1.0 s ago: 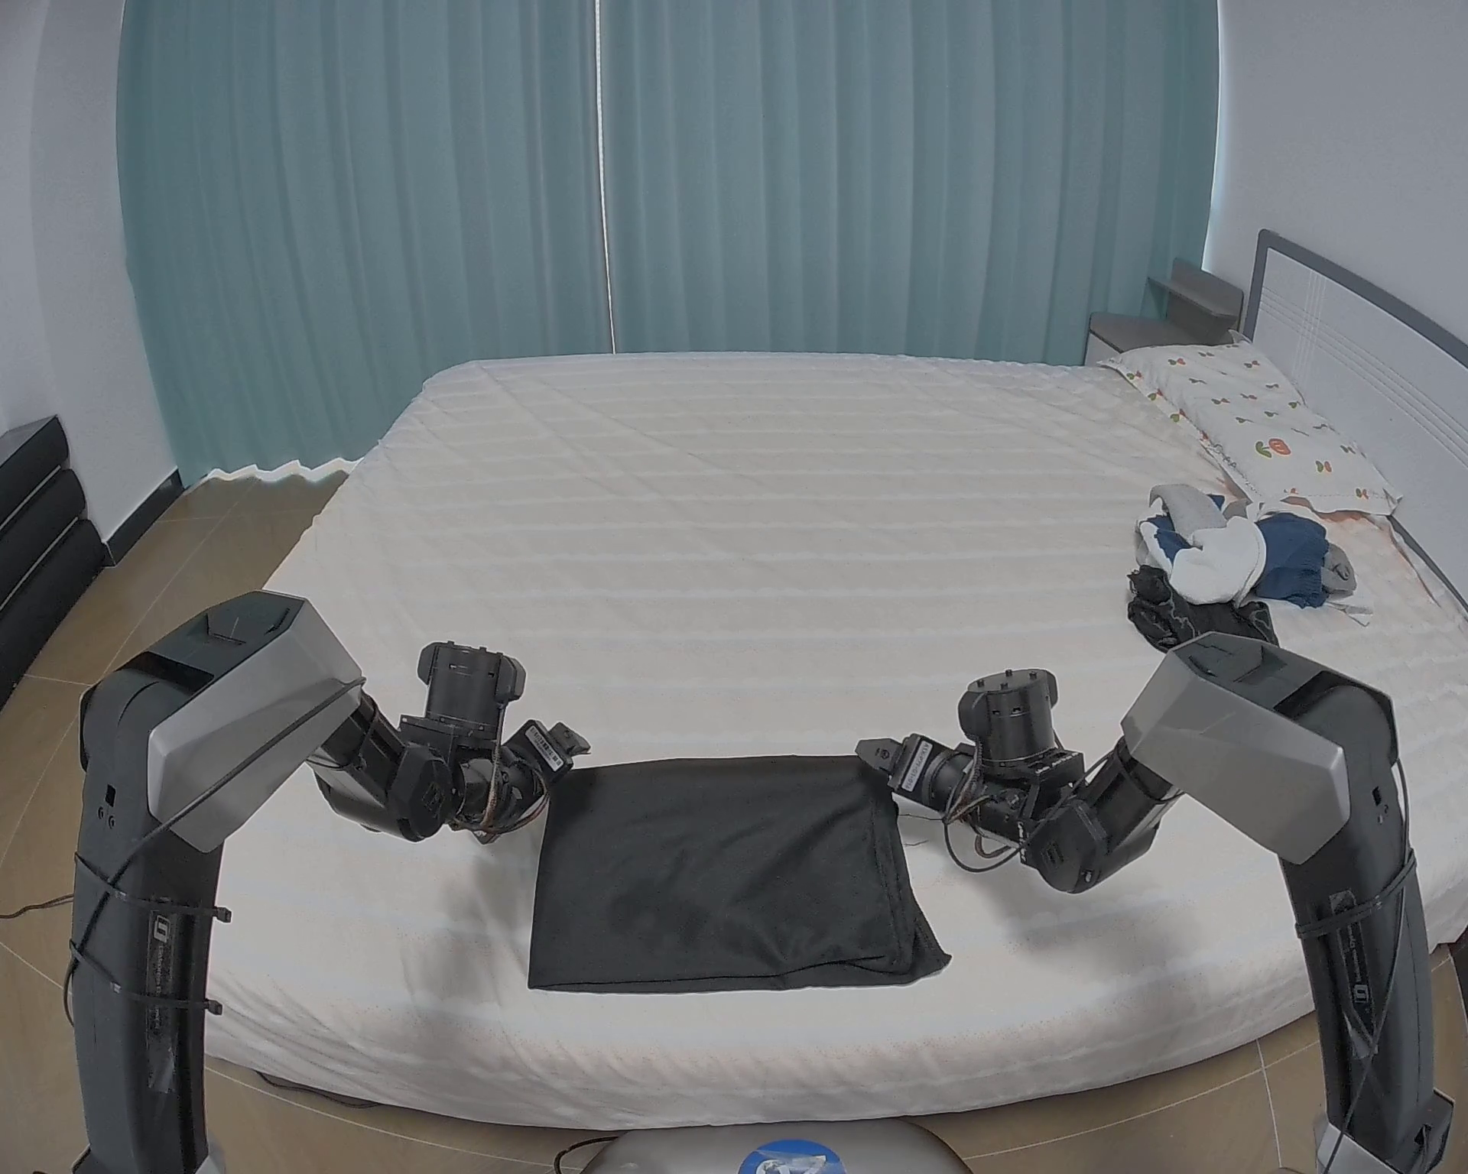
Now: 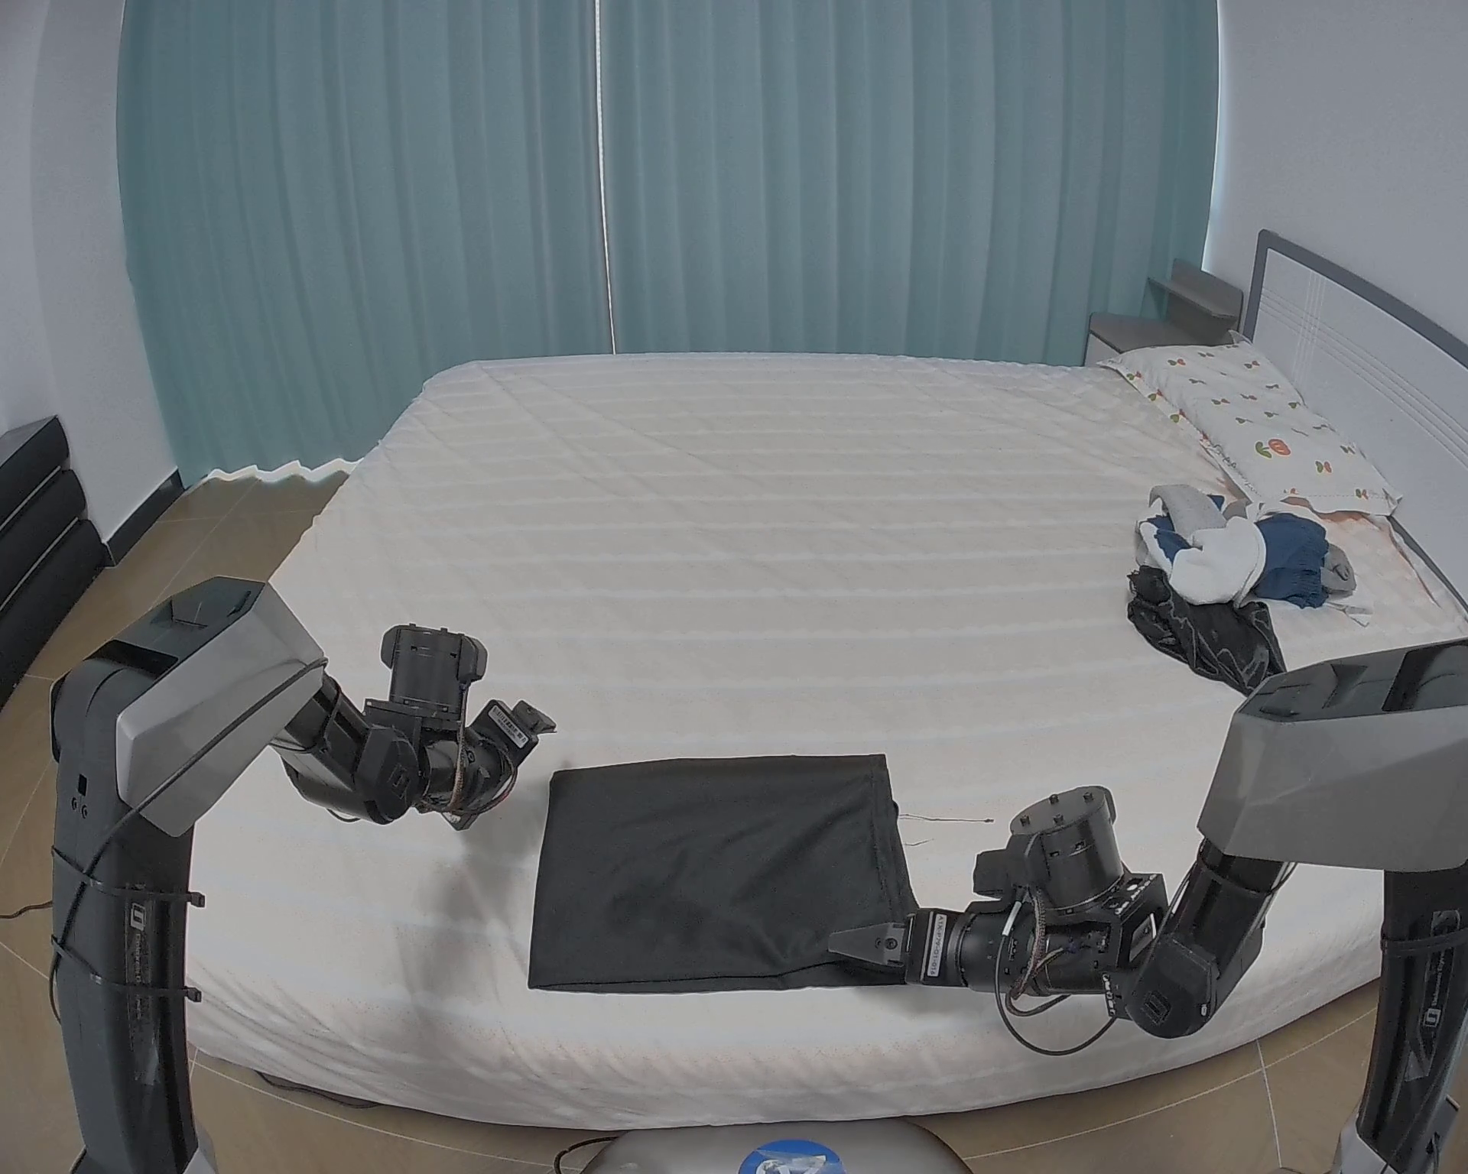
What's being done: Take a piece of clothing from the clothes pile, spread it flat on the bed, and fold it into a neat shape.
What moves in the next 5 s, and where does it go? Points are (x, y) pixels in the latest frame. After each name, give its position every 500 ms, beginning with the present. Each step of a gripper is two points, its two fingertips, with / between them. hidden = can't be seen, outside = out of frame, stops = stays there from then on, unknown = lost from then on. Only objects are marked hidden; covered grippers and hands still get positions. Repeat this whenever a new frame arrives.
robot's left gripper: (493, 797)/(552, 727) (493, 796)/(552, 726) (493, 797)/(552, 727) (493, 798)/(552, 728) (491, 791)/(551, 720) (445, 721)/(512, 643) (293, 701)/(369, 611) (84, 739)/(167, 677) outside/(22, 789) outside outside
robot's right gripper: (835, 930)/(921, 942) (890, 948)/(895, 948) (922, 956)/(926, 957) (936, 962)/(941, 962) (928, 927)/(1013, 936) (1072, 821)/(1145, 849) (1227, 808)/(1289, 823) (1301, 982)/(1371, 939) (1376, 978)/(1452, 917) (1394, 994)/outside (1393, 975)/outside

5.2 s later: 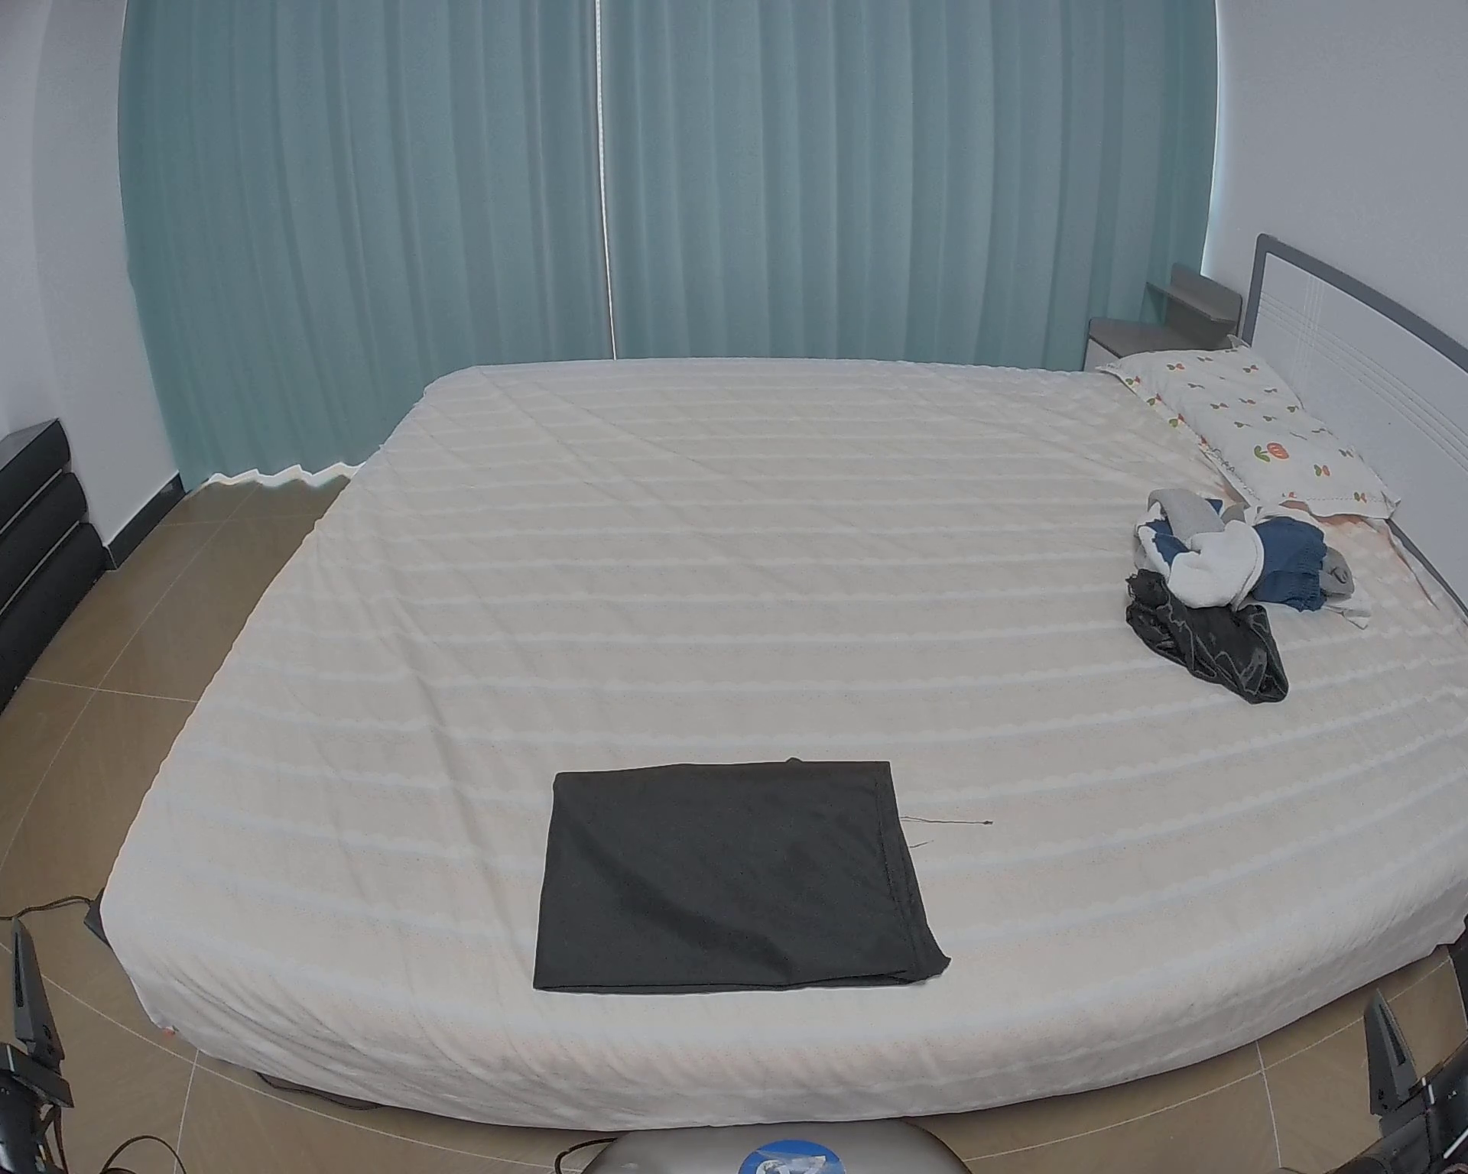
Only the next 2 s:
robot's left gripper: outside/(20, 923) (5, 960)/(100, 983) (34, 967)/(119, 991) (61, 978)/(160, 1023) (62, 978)/(162, 1025)
robot's right gripper: (1382, 986)/outside (1350, 1023)/(1437, 943) (1366, 1006)/(1446, 934) (1376, 993)/(1453, 932) (1377, 991)/(1455, 935)

